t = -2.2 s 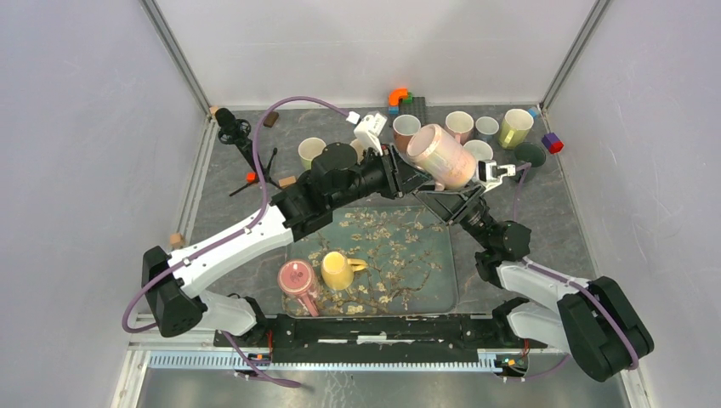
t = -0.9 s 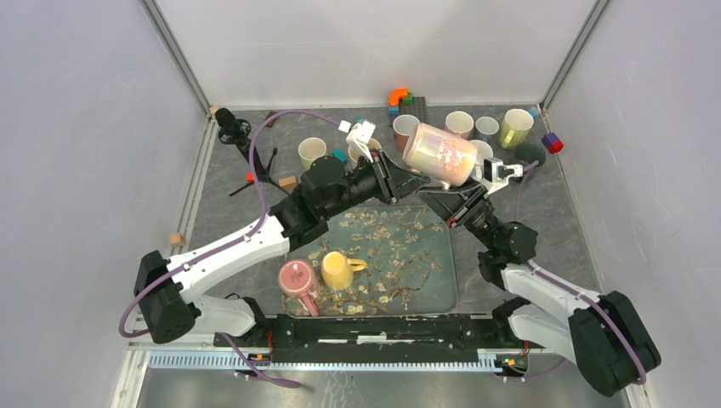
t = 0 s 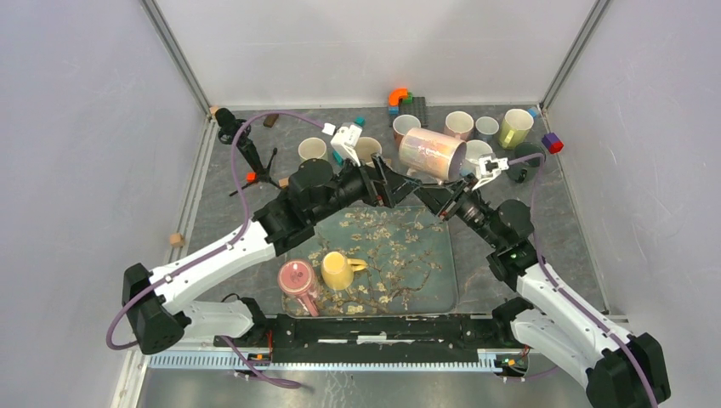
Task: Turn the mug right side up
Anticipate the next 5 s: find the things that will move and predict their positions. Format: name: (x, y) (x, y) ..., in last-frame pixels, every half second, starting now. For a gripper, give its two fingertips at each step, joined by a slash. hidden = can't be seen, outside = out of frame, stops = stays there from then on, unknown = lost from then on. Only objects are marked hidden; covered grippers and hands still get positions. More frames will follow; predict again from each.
tall pale pink mug: (431, 154) (435, 159) (433, 164) (434, 177) (436, 174) (434, 168) (433, 157) stops
robot's left gripper: (397, 176)/(420, 181) (376, 182)/(402, 189) (359, 194)/(385, 202) (352, 198)/(377, 207) (351, 199)/(377, 209) (351, 201)/(378, 211) (351, 202)/(378, 212) (350, 203)/(377, 212) (348, 207)/(375, 217) (340, 213)/(369, 221) (308, 236)/(340, 237)
robot's right gripper: (414, 186)/(417, 185) (423, 189)/(429, 189) (430, 189)/(436, 189) (434, 183)/(440, 183) (437, 178)/(443, 178) (432, 177)/(437, 177) (427, 169)/(432, 169) (421, 168)/(426, 167) (422, 177)/(434, 177) (419, 180)/(445, 180) (419, 196)/(446, 193)

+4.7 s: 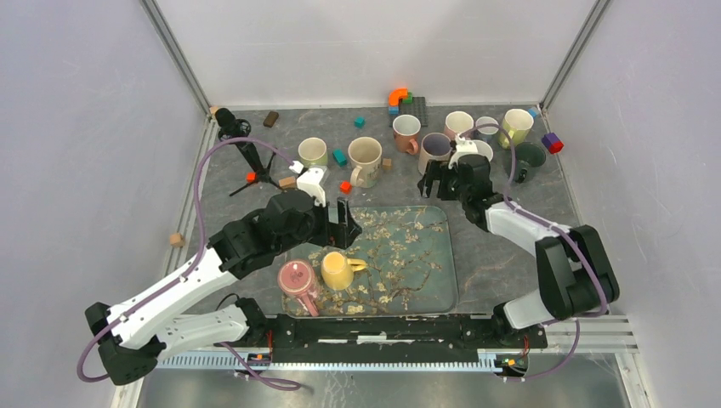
pink patterned mug: (299, 283) (299, 283) (300, 283) (316, 277) (334, 270) (348, 265) (346, 264) (342, 265) (337, 264) (334, 263) (331, 253)
yellow mug: (340, 271) (340, 271) (340, 271) (350, 261) (361, 251) (370, 241) (370, 241) (370, 241) (370, 241) (370, 241) hidden
robot's left gripper: (329, 221)/(359, 228) (291, 253)/(324, 249) (269, 287)/(302, 274) (298, 281)/(327, 267) (317, 266)/(346, 254) (319, 252)/(349, 245) (313, 255)/(343, 249) (292, 237)/(323, 228) (281, 233)/(313, 223) stops
robot's right gripper: (420, 184)/(447, 183) (408, 208)/(433, 201) (389, 221)/(412, 206) (390, 224)/(413, 209) (393, 222)/(416, 207) (381, 252)/(398, 228) (365, 284)/(376, 258) (353, 278)/(364, 259) (354, 280)/(361, 268) (352, 275)/(354, 270) (347, 272)/(350, 268)

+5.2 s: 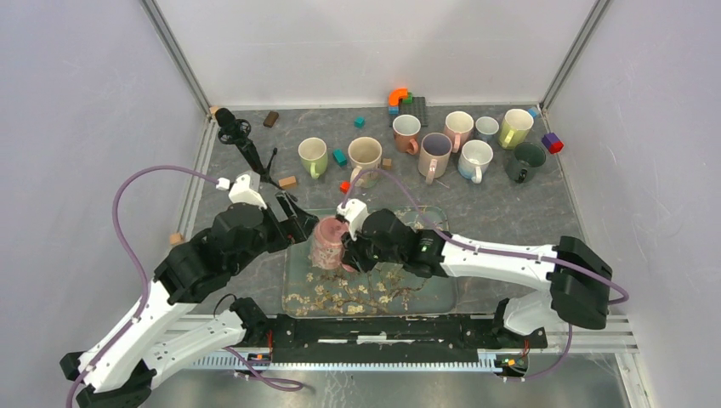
pink patterned mug: (329, 245) (348, 188) (364, 156) (373, 141) (376, 135) (375, 138) (374, 141) (374, 140) (376, 147) (364, 154) (339, 163)
robot's left gripper: (288, 227)/(317, 217) (310, 211)/(335, 206) (352, 207)/(370, 205) (379, 195)/(383, 190) (381, 182)/(379, 179) (381, 181)/(379, 178) (383, 178)/(381, 177) (382, 178)/(382, 177) (380, 183)/(380, 183) (369, 187)/(371, 186) (344, 192)/(348, 191)
robot's right gripper: (343, 258)/(347, 254) (353, 208)/(357, 205) (364, 178)/(368, 177) (371, 165)/(375, 164) (373, 159)/(376, 158) (373, 162)/(375, 162) (373, 165)/(375, 165) (372, 165)/(374, 164) (373, 171)/(375, 171) (372, 180)/(380, 176) (370, 185)/(386, 178)

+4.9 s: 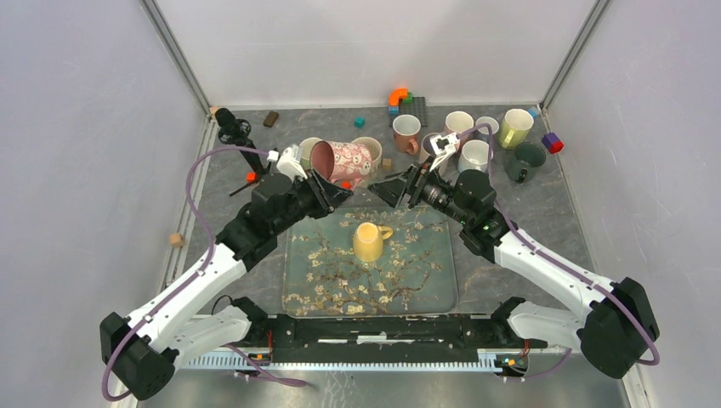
pink patterned mug: (341, 162) (319, 168) (324, 187) (324, 189) (326, 187) (326, 180) stops
robot's left gripper: (346, 192)/(350, 191) (321, 198)/(327, 196) (320, 203)/(326, 201) (320, 195)/(326, 193) (321, 190)/(327, 189) (321, 183)/(327, 182) (322, 179)/(328, 177) (322, 186)/(327, 185) (321, 200)/(329, 198) (314, 205)/(331, 202) (309, 200)/(336, 195)
robot's right gripper: (369, 185)/(385, 177) (377, 190)/(398, 182) (386, 192)/(409, 181) (392, 194)/(416, 183) (392, 195)/(416, 183) (392, 198)/(416, 186) (392, 209)/(415, 197) (388, 222)/(411, 208) (390, 233)/(412, 216) (386, 237)/(406, 218) (368, 239)/(381, 214)

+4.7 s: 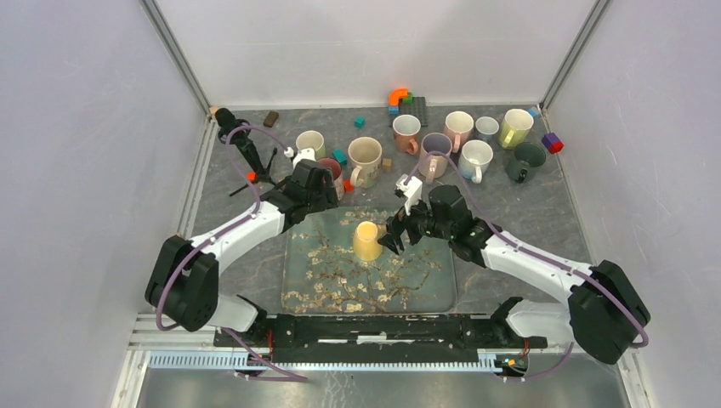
yellow mug: (370, 240) (365, 247) (361, 254) (356, 260) (355, 260) (355, 260) (355, 260) (355, 258) (359, 244) (369, 208) (379, 172)
robot's left gripper: (311, 201)/(334, 197) (308, 199)/(336, 193) (312, 196)/(340, 191) (315, 198)/(344, 194) (314, 200)/(343, 196) (312, 201)/(340, 197) (311, 203)/(339, 198) (310, 203)/(339, 198) (311, 202)/(339, 198) (323, 201)/(348, 195) (342, 202)/(359, 195)
robot's right gripper: (378, 240)/(395, 218) (364, 244)/(375, 219) (365, 261)/(375, 235) (362, 285)/(373, 258) (362, 273)/(375, 249) (366, 272)/(373, 258) (369, 268)/(372, 261) (370, 266)/(371, 263) (369, 257)/(371, 254) (379, 224)/(381, 223) (378, 189)/(380, 189)

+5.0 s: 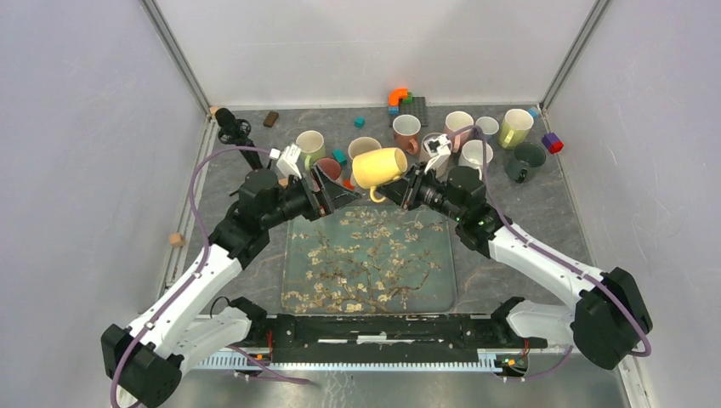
yellow mug: (380, 169) (376, 164) (372, 159) (368, 153) (368, 153) (368, 154) (368, 160) (366, 166) (383, 171) (401, 175) (404, 177)
robot's left gripper: (343, 202)/(359, 195) (359, 196)/(368, 189) (366, 189)/(370, 185) (371, 188)/(373, 186) (373, 187)/(374, 185) (374, 187)/(374, 186) (372, 193)/(373, 192) (365, 199)/(367, 199) (381, 198)/(385, 198) (393, 196)/(397, 197) (395, 190)/(399, 191)
robot's right gripper: (378, 188)/(380, 187) (368, 179)/(369, 178) (365, 175)/(366, 175) (364, 175)/(364, 175) (363, 175)/(363, 175) (363, 177)/(363, 177) (366, 184)/(369, 183) (376, 197)/(391, 191) (426, 189)/(454, 185) (447, 190)/(479, 188) (450, 192)/(482, 190)

